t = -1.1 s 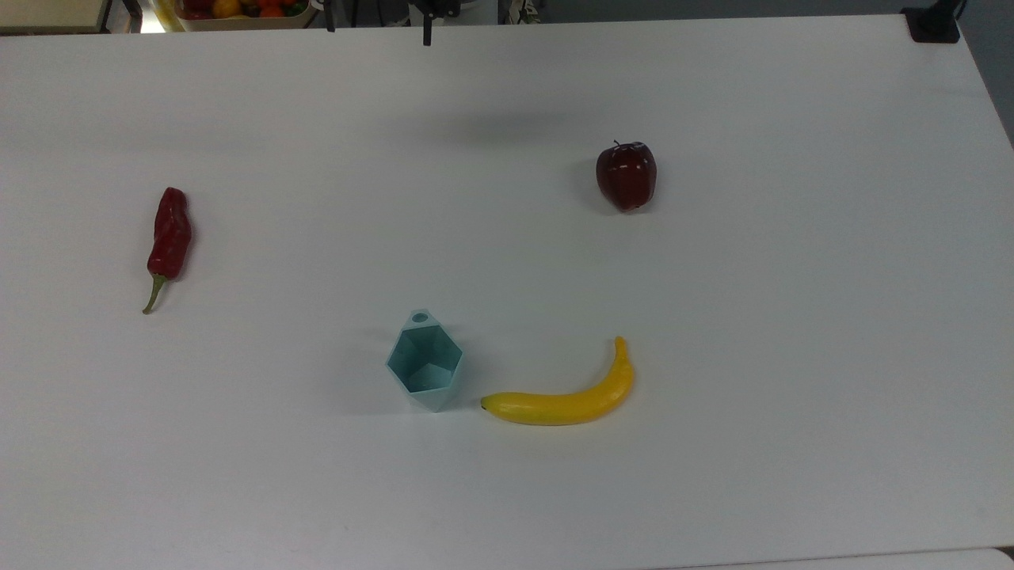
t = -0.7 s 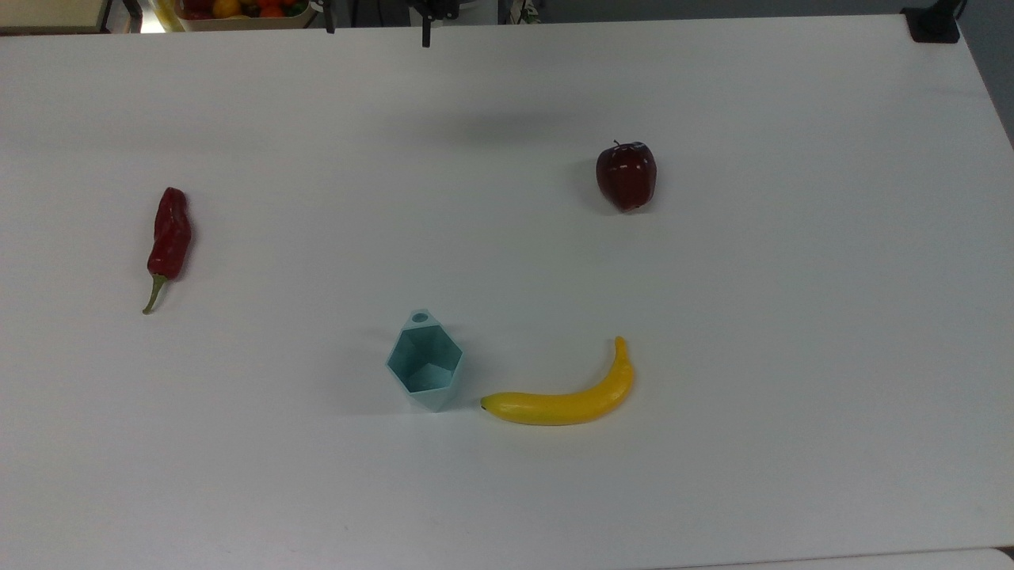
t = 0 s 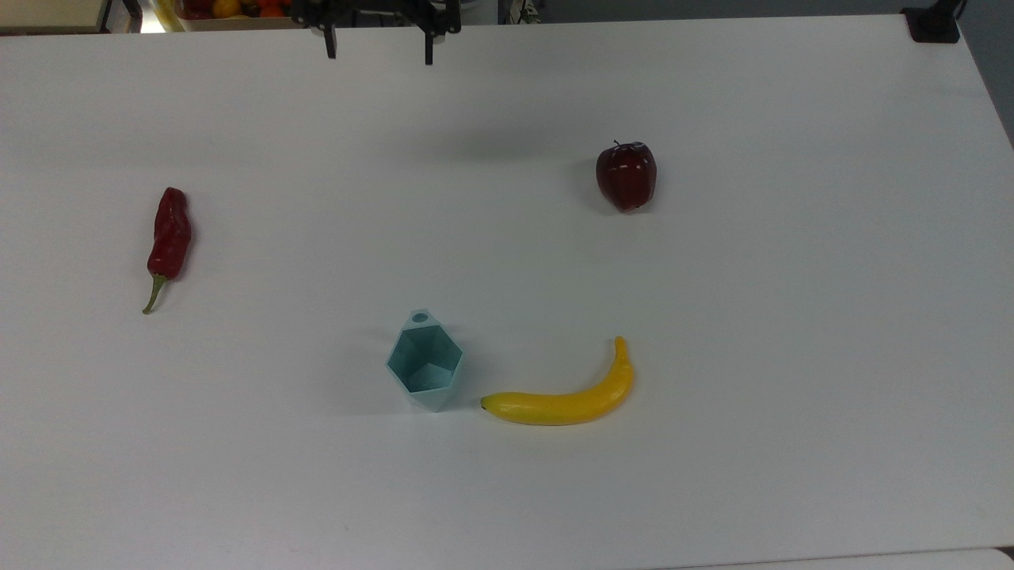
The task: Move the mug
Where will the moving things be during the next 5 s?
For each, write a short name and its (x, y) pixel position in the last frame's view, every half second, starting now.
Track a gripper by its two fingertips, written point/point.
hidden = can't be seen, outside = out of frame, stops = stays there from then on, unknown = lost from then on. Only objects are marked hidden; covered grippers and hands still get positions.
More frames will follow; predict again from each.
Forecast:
teal hexagonal mug: (425, 363) (425, 363) (425, 363) (425, 363) (424, 364) (421, 369) (408, 353) (392, 255) (400, 201) (415, 191) (421, 199)
gripper: (337, 55)/(424, 59) (340, 137)/(426, 136) (352, 239)/(432, 238) (381, 298)/(454, 294) (395, 333)/(460, 331) (414, 339)/(433, 338) (404, 329)/(424, 329) (384, 222)/(405, 224) (398, 152)/(416, 153) (412, 169)/(429, 169) (413, 173)/(435, 173)

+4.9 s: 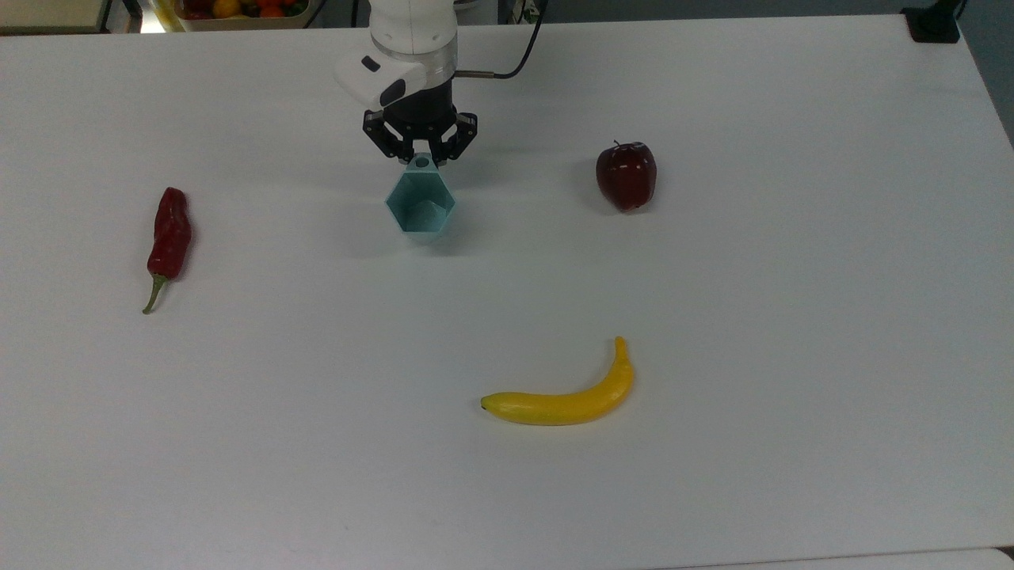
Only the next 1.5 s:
gripper: (414, 175)/(434, 175) (401, 144)/(457, 145) (387, 89)/(465, 91) (344, 19)/(435, 26)

